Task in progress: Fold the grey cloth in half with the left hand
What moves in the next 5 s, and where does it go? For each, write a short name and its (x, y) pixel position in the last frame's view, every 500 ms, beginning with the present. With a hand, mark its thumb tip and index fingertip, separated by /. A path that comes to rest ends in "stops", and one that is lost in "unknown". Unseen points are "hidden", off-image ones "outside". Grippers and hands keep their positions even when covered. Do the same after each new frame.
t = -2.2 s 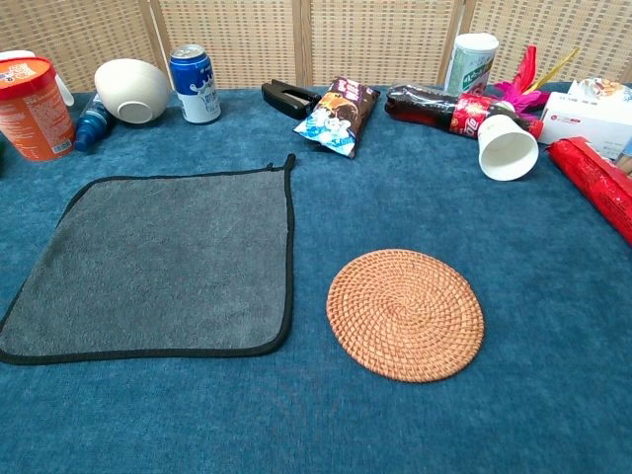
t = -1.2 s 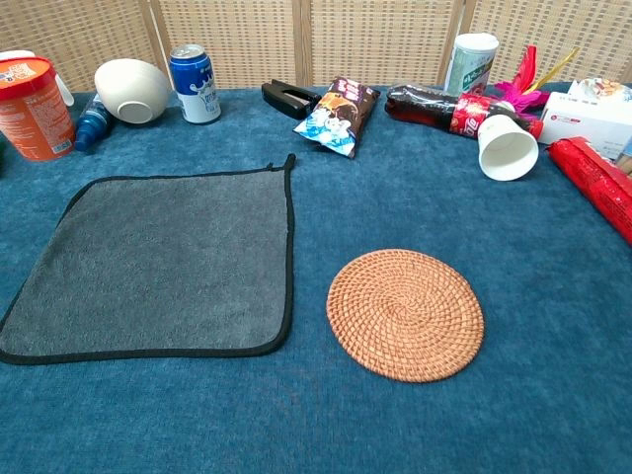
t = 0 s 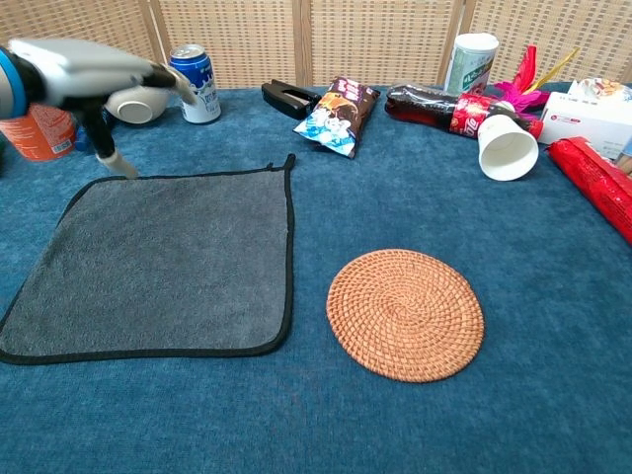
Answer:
grey and blue cloth with black trim: (163, 265) (163, 265) (163, 265) (163, 265) (163, 265) (163, 265) (162, 265) (161, 265) (159, 265) (155, 265) (139, 265)
five-fingered robot hand: (135, 176)/(193, 103) (170, 230)/(252, 179) (216, 238)/(303, 200) (244, 230)/(328, 204) (241, 241)/(318, 219) (236, 250)/(300, 230) (238, 249)/(286, 231) (248, 244)/(279, 230) (262, 233)/(275, 228) (251, 227)/(260, 223) (198, 229)/(206, 223)

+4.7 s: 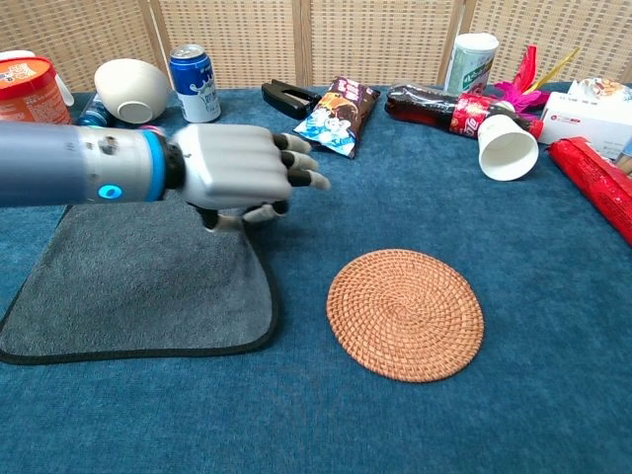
grey and blue cloth with black trim: (150, 265) (132, 265) (118, 265) (104, 264) (95, 263) (90, 263) stops
five-fingered robot hand: (239, 224)/(246, 218) (171, 232)/(180, 226) (129, 234)/(137, 228) (93, 237)/(103, 233) (57, 244)/(67, 238) (37, 243)/(45, 237) (44, 247)/(62, 239) (28, 250)/(45, 241) (29, 243)/(66, 235) (47, 229)/(144, 196) (88, 219)/(185, 176)

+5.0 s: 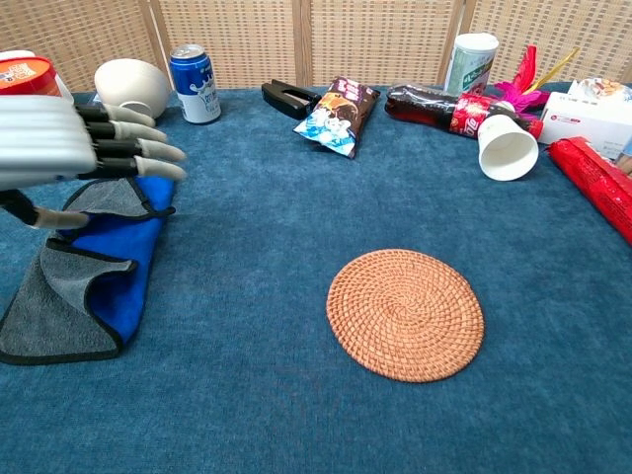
five-fingered robot hand: (88, 219)/(185, 176) (121, 281)/(199, 266) (112, 280)/(168, 269) (102, 280)/(157, 269) (94, 278)/(134, 270) (96, 274)/(110, 271) (86, 274)/(95, 271) (39, 296)/(48, 293) (7, 315)/(10, 311) (0, 326)/(0, 322) (0, 338)/(0, 334)

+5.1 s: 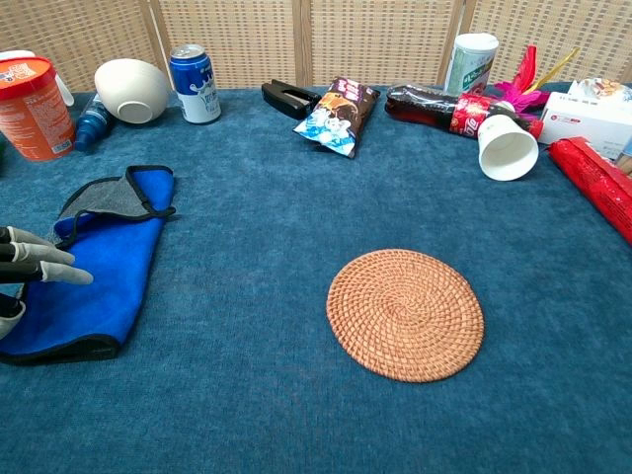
five-fingered robot hand: (0, 342)/(0, 338) (0, 342)/(0, 337) (0, 335)/(0, 329) (0, 303)/(45, 282) (16, 235)/(93, 216) (52, 203)/(136, 191) (70, 203)/(147, 196) (89, 206)/(159, 197) (109, 205)/(176, 194) (117, 214)/(184, 200) (119, 217)/(172, 207)

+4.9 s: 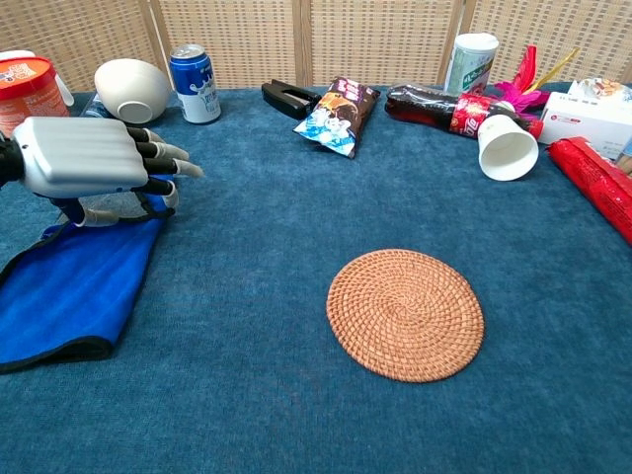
five-fingered robot hand: (117, 217)/(172, 207) (125, 216)/(174, 207) (129, 219)/(175, 210) (129, 219)/(161, 211) (126, 217)/(142, 212) (120, 215)/(125, 210) (100, 204)/(105, 199) (78, 193)/(84, 189) (53, 184)/(61, 178) (39, 175)/(53, 165) (27, 171)/(86, 143)

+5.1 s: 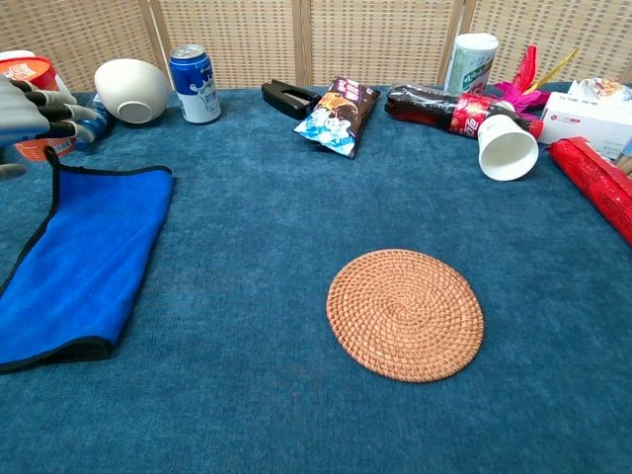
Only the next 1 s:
five-fingered robot hand: (25, 170)/(93, 139) (14, 151)/(89, 112) (0, 118)/(66, 73)

